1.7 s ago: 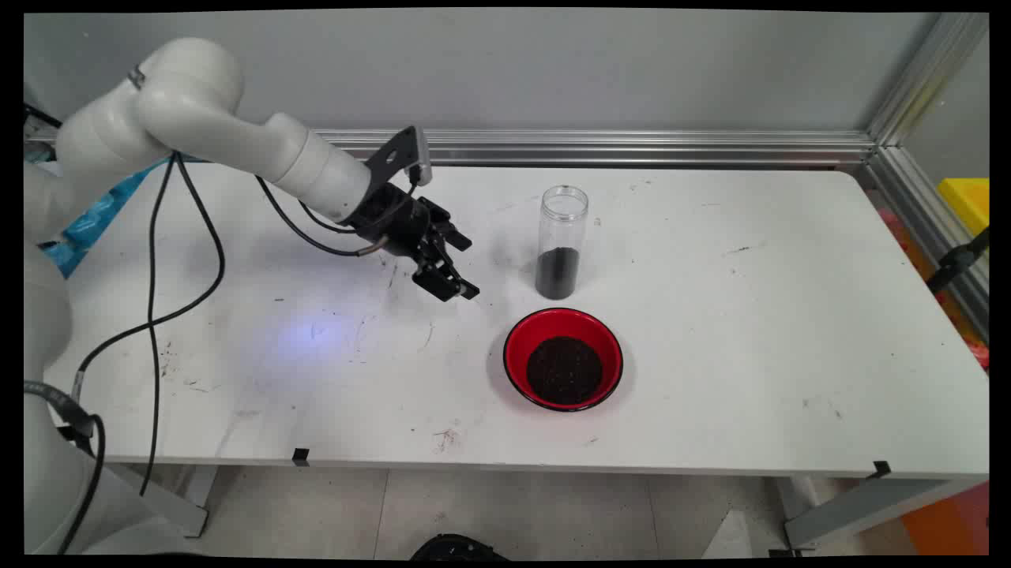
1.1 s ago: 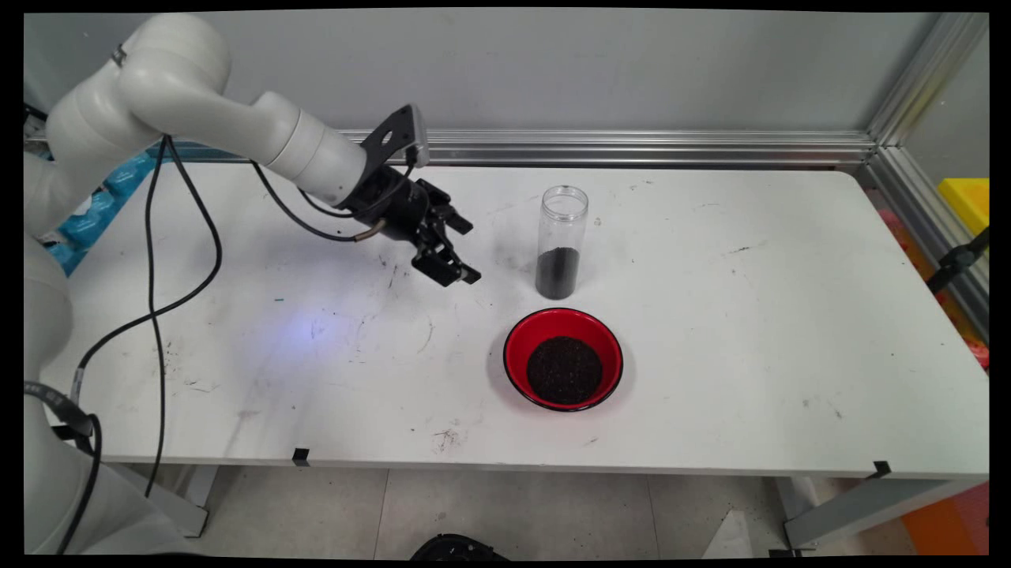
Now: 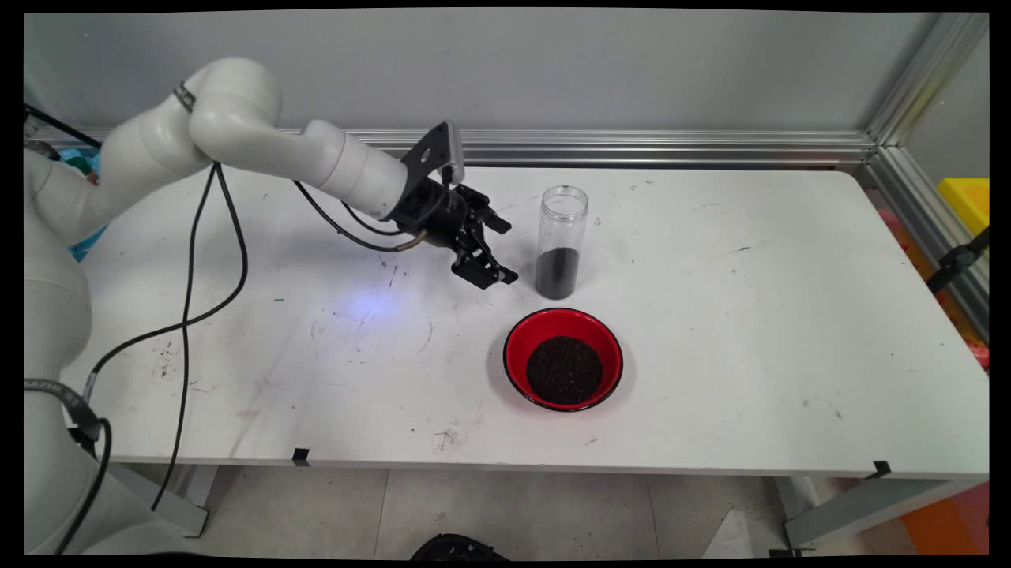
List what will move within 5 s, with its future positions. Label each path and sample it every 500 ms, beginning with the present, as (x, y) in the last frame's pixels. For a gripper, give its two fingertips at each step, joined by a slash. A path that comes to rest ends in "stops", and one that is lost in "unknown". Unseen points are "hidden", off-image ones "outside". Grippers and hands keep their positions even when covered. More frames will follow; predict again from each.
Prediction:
clear jar with dark granules: (561, 243) (561, 243) (561, 243) (561, 243) (562, 243) (561, 243) (567, 219) (574, 190) (577, 173) (574, 180) (567, 198)
black robot gripper: (515, 278)/(509, 227) (529, 282)/(522, 233) (543, 286)/(536, 238) (556, 289)/(548, 245) (562, 289)/(554, 255) (564, 289)/(556, 257) (567, 267)/(559, 234) (571, 239)/(563, 204) (569, 222)/(566, 184) (558, 226)/(566, 181) (550, 233)/(568, 185)

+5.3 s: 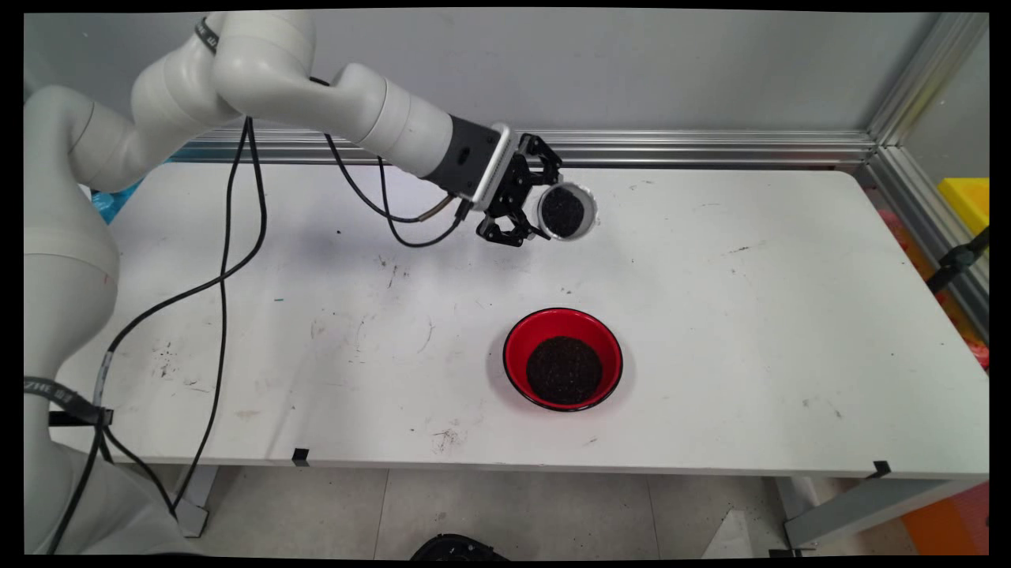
clear jar with dark granules: (562, 210) (565, 226) (566, 234) (567, 236) (568, 236) (571, 234) (574, 232) (578, 229) (583, 229) (593, 227) (592, 232)
black robot gripper: (547, 237)/(569, 188) (548, 237)/(578, 198) (548, 235)/(584, 203) (549, 234)/(589, 205) (551, 232)/(591, 204) (553, 230)/(595, 202) (556, 226)/(599, 197) (560, 223)/(603, 194) (567, 219)/(608, 194) (579, 215)/(619, 191) (583, 215)/(619, 193)

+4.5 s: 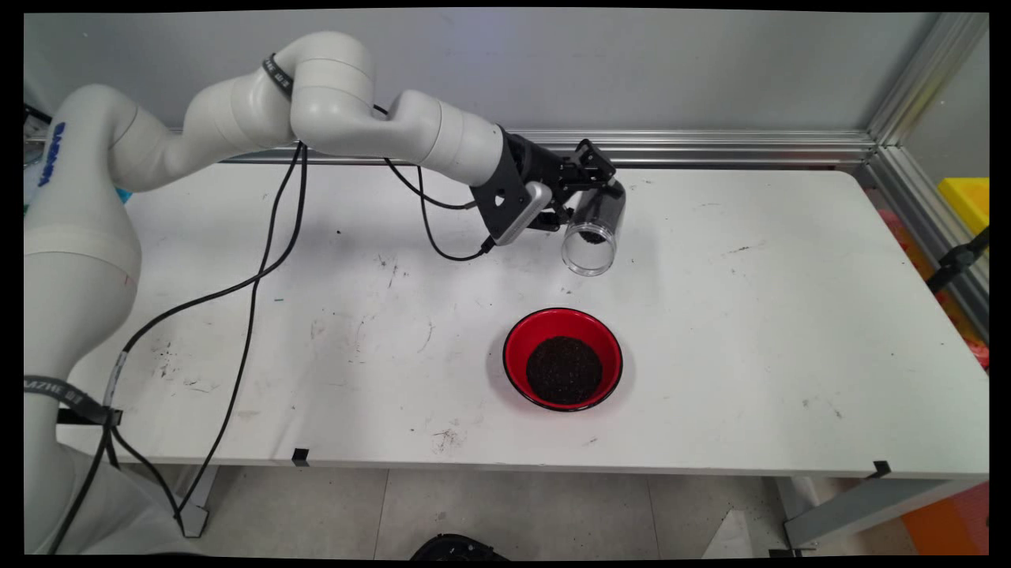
clear jar with dark granules: (594, 227) (592, 232) (590, 238) (586, 245) (588, 252) stops
black robot gripper: (580, 215)/(619, 191) (583, 215)/(619, 193) (587, 217)/(619, 196) (593, 223)/(621, 202) (599, 229)/(626, 210) (605, 230)/(631, 212) (612, 232)/(635, 213) stops

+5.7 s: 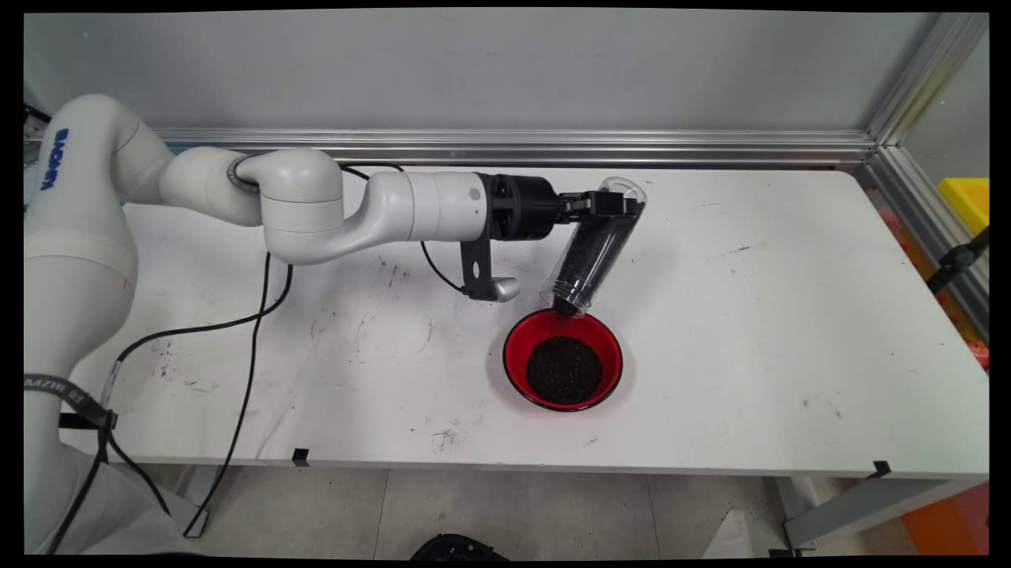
clear jar with dark granules: (599, 246) (599, 253) (600, 257) (601, 262) (602, 266) (601, 267) (599, 264) stops
black robot gripper: (622, 229)/(637, 207) (626, 234)/(640, 212) (628, 239)/(642, 217) (630, 244)/(644, 222) (632, 248)/(646, 226) (630, 248)/(644, 226) (628, 245)/(642, 223) (629, 240)/(643, 218) (631, 234)/(645, 211) (627, 231)/(643, 209) (617, 233)/(637, 210)

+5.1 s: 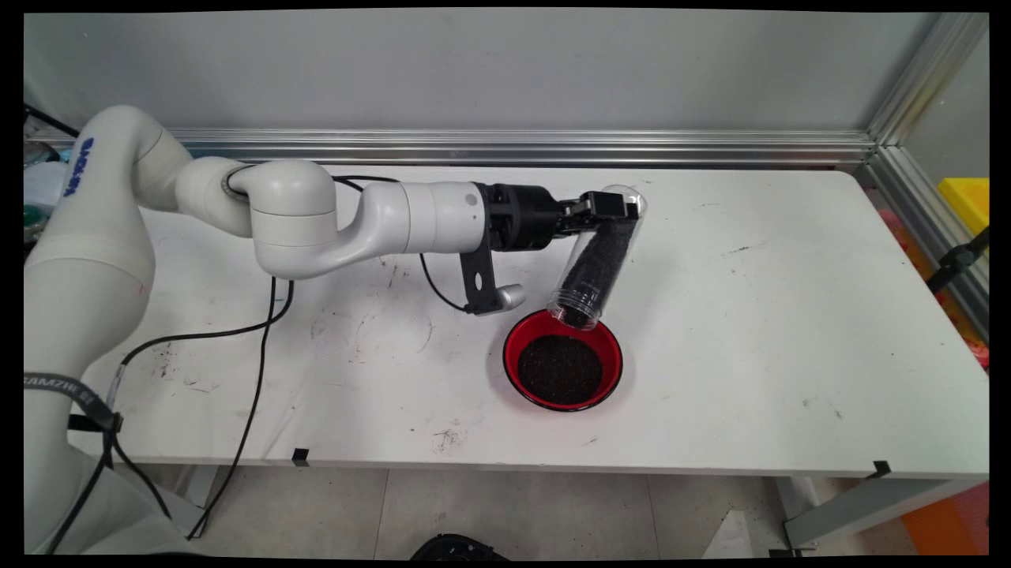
clear jar with dark granules: (599, 257) (590, 260) (585, 252) (581, 243) (577, 225) (581, 190) (581, 168) (579, 173) (577, 191) (578, 200) (577, 208)
black robot gripper: (616, 234)/(637, 210) (595, 237)/(620, 212) (582, 240)/(610, 209) (569, 243)/(600, 206) (561, 239)/(588, 196) (567, 224)/(577, 180) (571, 215)/(571, 175) (572, 224)/(568, 187) (573, 241)/(567, 208) (578, 251)/(570, 219) (580, 257)/(572, 228)

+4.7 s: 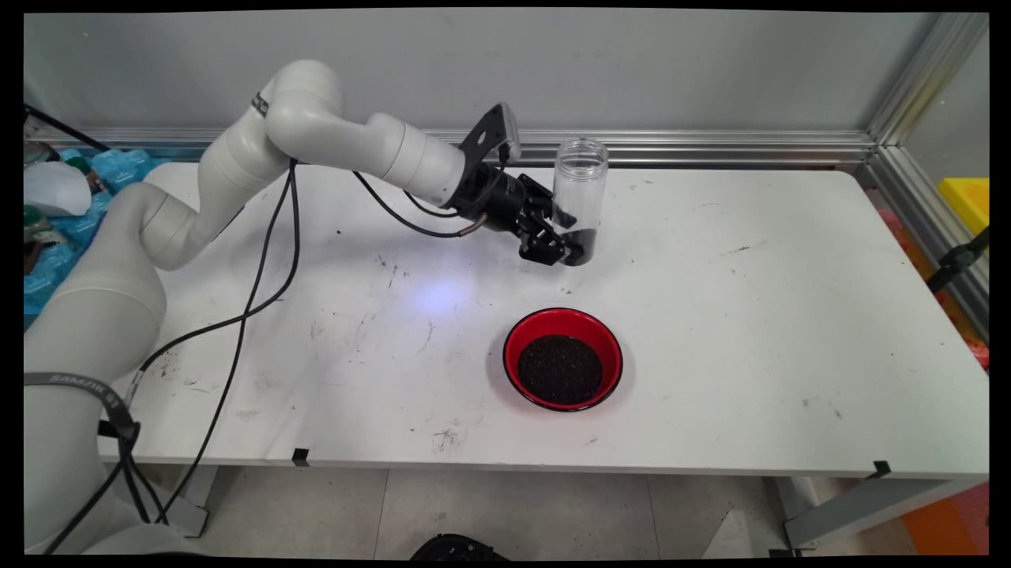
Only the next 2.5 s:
clear jar with dark granules: (578, 202) (577, 211) (578, 221) (578, 230) (578, 235) (575, 244)
black robot gripper: (580, 252)/(572, 221) (580, 260)/(572, 231) (580, 268)/(572, 240) (580, 274)/(573, 246) (578, 279)/(572, 249) (574, 293)/(569, 248)

